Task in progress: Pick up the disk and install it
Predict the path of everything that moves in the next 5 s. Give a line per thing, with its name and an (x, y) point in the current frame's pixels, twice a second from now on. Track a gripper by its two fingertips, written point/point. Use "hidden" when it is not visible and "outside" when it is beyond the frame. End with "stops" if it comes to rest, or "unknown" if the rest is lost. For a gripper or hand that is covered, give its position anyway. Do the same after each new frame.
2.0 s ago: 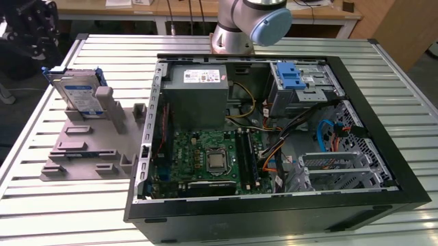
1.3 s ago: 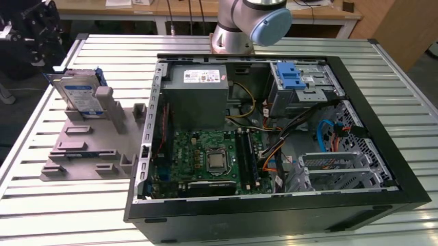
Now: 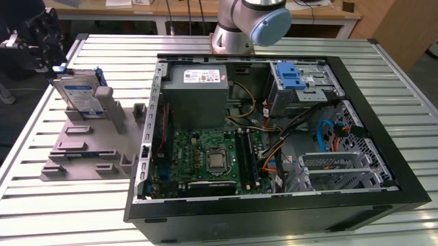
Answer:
gripper: (65, 66)/(56, 81) (66, 67)/(57, 82) (67, 69)/(58, 84) (68, 71)/(59, 86) (68, 71)/(60, 86) (68, 72)/(60, 87) (69, 74)/(61, 89) (70, 76)/(62, 91) (71, 78)/(62, 92) (71, 79)/(63, 93) (70, 82)/(65, 91)

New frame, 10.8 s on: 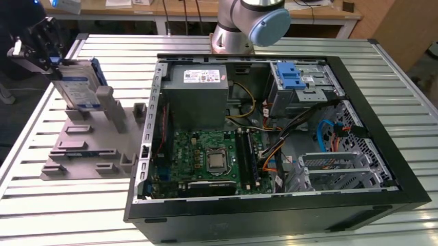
hard disk in blue caddy: (79, 85) (79, 84) (78, 82) (77, 80) (76, 79) (75, 77) (75, 75) (74, 73) (73, 71) (72, 69) (71, 67)
gripper: (64, 75)/(60, 83) (63, 73)/(59, 81) (62, 72)/(58, 80) (61, 70)/(56, 78) (60, 68)/(55, 76) (59, 66)/(54, 74) (58, 64)/(53, 72) (56, 62)/(51, 70) (55, 59)/(50, 68) (53, 57)/(48, 65) (52, 55)/(47, 63)

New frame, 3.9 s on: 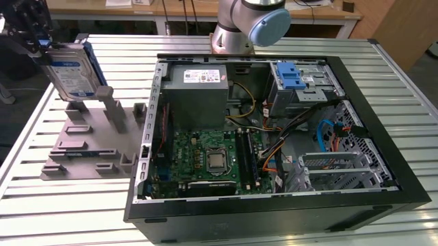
hard disk in blue caddy: (73, 72) (72, 70) (71, 68) (70, 65) (69, 63) (68, 61) (67, 58) (66, 56) (64, 53) (63, 51) (62, 47)
gripper: (55, 60)/(50, 68) (54, 58)/(48, 66) (52, 55)/(47, 63) (51, 53)/(45, 61) (49, 50)/(43, 58) (48, 48)/(42, 56) (46, 45)/(40, 53) (44, 43)/(38, 51) (42, 40)/(36, 48) (41, 37)/(34, 45) (38, 33)/(32, 41)

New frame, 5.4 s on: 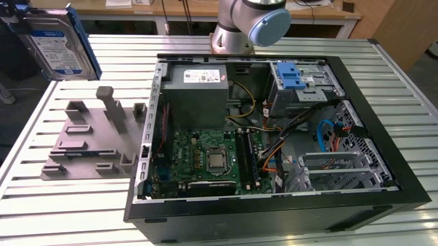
hard disk in blue caddy: (60, 44) (58, 41) (56, 37) (55, 33) (53, 28) (51, 24) (49, 20) (47, 16) (45, 12) (43, 9) (41, 11)
gripper: (36, 30)/(30, 38) (34, 26)/(27, 34) (31, 22)/(24, 30) (28, 17)/(21, 25) (26, 13)/(18, 20) (22, 7)/(14, 15) (19, 2)/(11, 9) outside/(7, 4) outside stops

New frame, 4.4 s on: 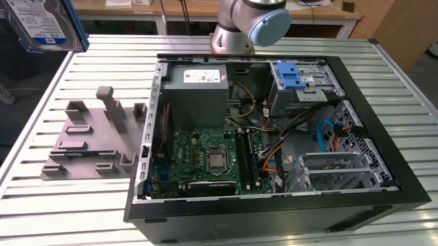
hard disk in blue caddy: (44, 9) (42, 11) (40, 13) (38, 15) (39, 18) (41, 20) (43, 22) (44, 25) (48, 27) (52, 29) (59, 30)
gripper: outside outside outside outside outside outside (9, 2)/outside (9, 4)/outside (12, 7)/(2, 16) (20, 8)/(11, 17) (29, 9)/(20, 18)

